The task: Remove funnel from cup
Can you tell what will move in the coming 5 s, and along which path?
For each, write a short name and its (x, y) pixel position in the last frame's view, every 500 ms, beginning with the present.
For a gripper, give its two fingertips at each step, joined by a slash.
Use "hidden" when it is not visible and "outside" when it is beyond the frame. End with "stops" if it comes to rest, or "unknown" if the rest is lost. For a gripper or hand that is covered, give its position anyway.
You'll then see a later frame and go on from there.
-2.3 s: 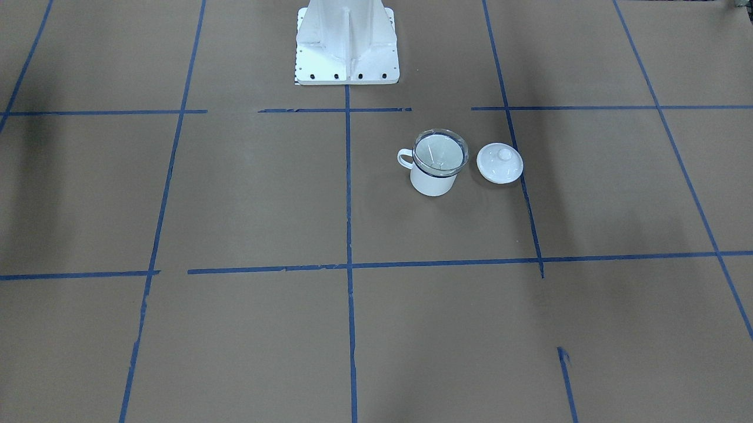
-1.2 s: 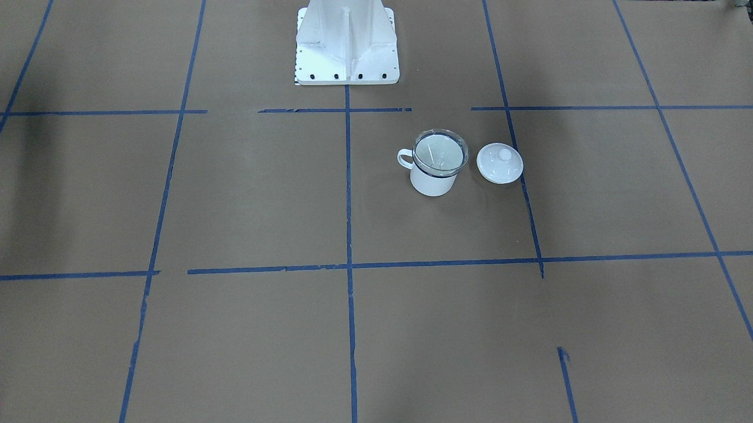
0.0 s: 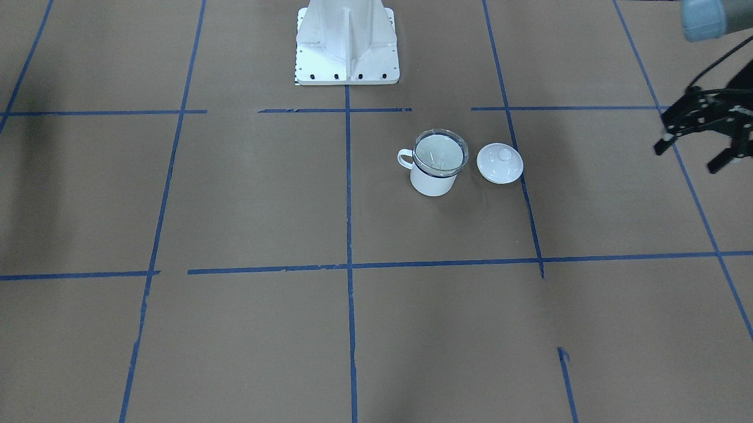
clear plastic funnel: (440, 155) (440, 155) (440, 155) (440, 156) (441, 158) (448, 135) (456, 138) (460, 210) (465, 283) (464, 318) (459, 325)
robot's left gripper: (708, 173)/(658, 156) (515, 165)/(471, 160) (441, 153)/(400, 154) (429, 161)/(402, 163) (416, 162)/(414, 162) (421, 129)/(419, 129) (431, 142)/(429, 143) (447, 245)/(446, 246) (460, 321)/(460, 322) (461, 334)/(458, 337) (468, 325)/(454, 341)

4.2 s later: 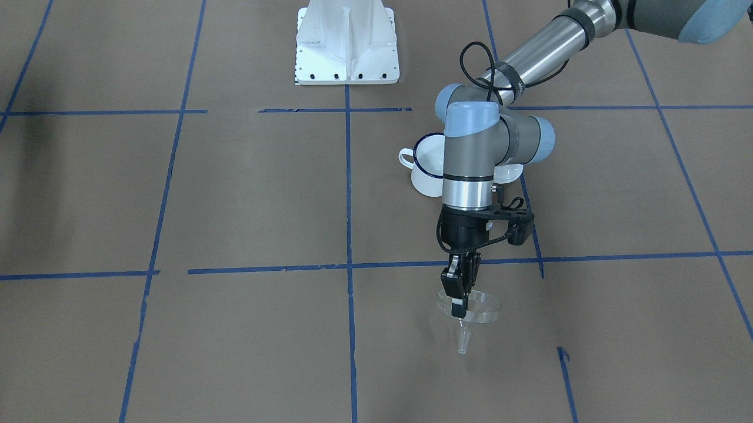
clear plastic funnel: (467, 314) (462, 321) (456, 328) stops
robot's left gripper: (460, 332)/(459, 333) (463, 333)/(458, 340) (473, 313)/(451, 331) (500, 237)/(460, 240) (561, 170)/(518, 165) (550, 153)/(509, 149) (533, 166)/(493, 165) (523, 165)/(490, 164) (515, 161)/(489, 159) (509, 159)/(494, 158) (527, 138)/(511, 136)

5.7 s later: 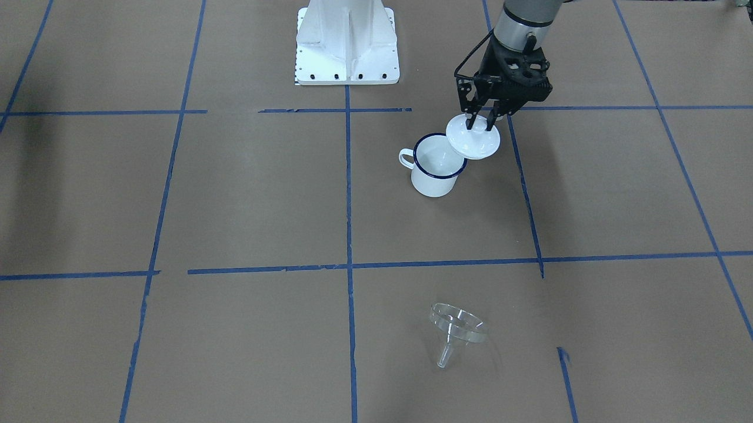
white round lid: (473, 136) (447, 155) (443, 154) stops
robot's left gripper: (473, 135)/(456, 134) (457, 151)/(441, 151) (456, 150)/(439, 151) (450, 146)/(434, 146) (451, 146)/(435, 147) (452, 147)/(435, 148) (458, 146)/(429, 147) (482, 147)/(438, 143) (613, 165)/(562, 153) outside/(748, 143) outside

